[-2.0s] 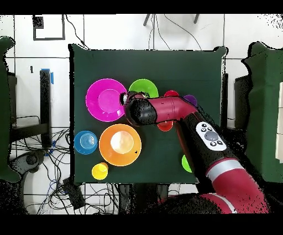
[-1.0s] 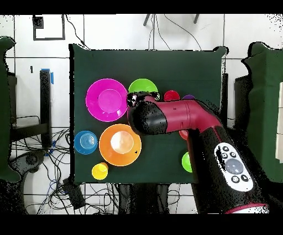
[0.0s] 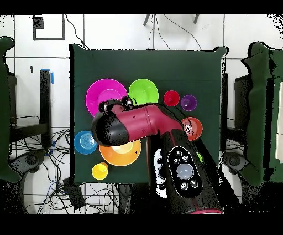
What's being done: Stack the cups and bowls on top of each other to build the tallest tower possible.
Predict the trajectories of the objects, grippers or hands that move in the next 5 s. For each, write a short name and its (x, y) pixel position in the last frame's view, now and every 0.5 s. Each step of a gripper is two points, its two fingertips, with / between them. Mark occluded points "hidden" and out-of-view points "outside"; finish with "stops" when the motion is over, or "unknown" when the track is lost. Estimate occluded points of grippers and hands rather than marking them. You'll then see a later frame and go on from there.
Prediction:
gripper: (115, 99)/(125, 97) (114, 99)/(123, 98) (118, 102)/(127, 101) (119, 104)/(128, 104) (116, 107)/(125, 106) (115, 109)/(124, 109) (119, 117)/(128, 117) (122, 130)/(131, 131) (125, 136)/(134, 137) (132, 135)/(140, 137) (132, 131)/(141, 133)

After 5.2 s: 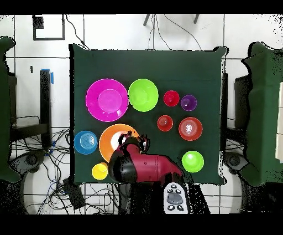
gripper: (133, 132)/(141, 133) (135, 135)/(144, 137) (139, 135)/(148, 137) (139, 137)/(147, 139) (138, 138)/(147, 140) (137, 142)/(145, 143) (134, 143)/(142, 145) (133, 145)/(138, 146) (134, 144)/(136, 144) (134, 143)/(136, 143) (133, 140)/(135, 140)

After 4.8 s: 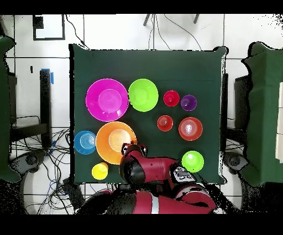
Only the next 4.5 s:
large orange bowl: (116, 143) (119, 140) (123, 137) (125, 135) (127, 133) (132, 128) (138, 119) (142, 114) (149, 108) (153, 101)
gripper: (134, 142)/(135, 142) (136, 136)/(136, 136) (142, 135)/(142, 135) (144, 133)/(144, 133) (147, 133)/(147, 133) (153, 132)/(153, 132) (160, 121)/(160, 121) (164, 114)/(164, 114) (173, 110)/(173, 110) (177, 99)/(177, 99)

